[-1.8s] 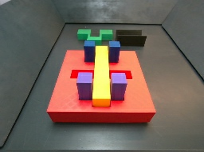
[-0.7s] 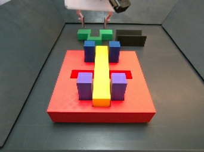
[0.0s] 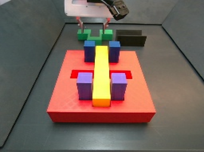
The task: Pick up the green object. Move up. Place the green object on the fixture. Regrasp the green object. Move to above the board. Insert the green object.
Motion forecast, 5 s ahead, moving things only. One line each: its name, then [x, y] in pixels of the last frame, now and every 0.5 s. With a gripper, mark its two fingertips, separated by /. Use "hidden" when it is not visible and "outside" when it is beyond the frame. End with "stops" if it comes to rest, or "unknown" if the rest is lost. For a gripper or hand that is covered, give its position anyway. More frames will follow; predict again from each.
green arch-shaped block: [95, 36] [95, 36] [95, 36] [95, 36] [95, 36] [95, 36] [96, 36] [96, 33] [98, 27] [108, 22] [116, 17]
gripper: [103, 33]/[83, 32] [103, 38]/[84, 37] [103, 44]/[85, 43] [103, 44]/[85, 43] [98, 44]/[89, 44] [99, 44]/[90, 43] [98, 44]/[90, 44] [100, 44]/[92, 44] [100, 34]/[91, 34] [112, 28]/[102, 28] [122, 19]/[112, 20]

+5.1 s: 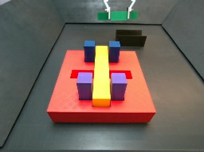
green arch-shaped block: [118, 16] [123, 16] [133, 16] [140, 19] [135, 26] [131, 31] [129, 32] stops
gripper: [124, 18]/[114, 18] [130, 16]/[121, 16] [140, 13]/[130, 13] [149, 18]/[139, 19] [139, 25]/[129, 26] [140, 29]/[131, 30] [142, 31]/[121, 32] [146, 10]/[123, 12] outside/[123, 1] outside/[128, 1] outside

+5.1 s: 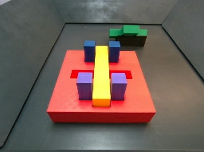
gripper: outside outside outside outside [157, 14]/[133, 13] [149, 22]/[127, 21] [145, 24]/[123, 22] [141, 27]/[119, 25] [144, 26]/[122, 25] [143, 27]/[122, 26] [144, 30]/[124, 29]

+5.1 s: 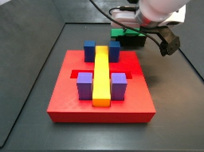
gripper: [145, 31]/[124, 30] [144, 31]/[124, 30] [143, 31]/[123, 30] [142, 31]/[122, 30] [140, 32]/[121, 31] [135, 32]/[126, 31] [135, 30]/[126, 29] [135, 29]/[126, 29] [137, 16]/[128, 15] outside outside

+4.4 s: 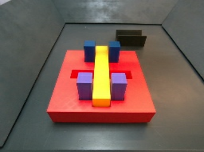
green arch-shaped block: hidden hidden hidden hidden hidden [120, 2] [117, 19] [114, 32] [110, 39] [105, 48] [95, 50]
gripper: outside outside outside outside outside outside [126, 7]/[107, 9] [120, 21]/[102, 24] [118, 30]/[100, 32] [113, 40]/[96, 41] [102, 43]/[85, 44]

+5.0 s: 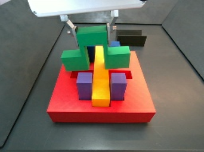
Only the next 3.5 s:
green arch-shaped block: [95, 50] [97, 53] [98, 55] [100, 57] [100, 59] [100, 62] [101, 65] [102, 68]
gripper: [102, 43]/[85, 44] [107, 45]/[91, 46] [106, 49]/[90, 50] [107, 49]/[91, 50] [108, 51]/[92, 52] [107, 55]/[91, 56] [107, 60]/[93, 60] [109, 68]/[95, 68]

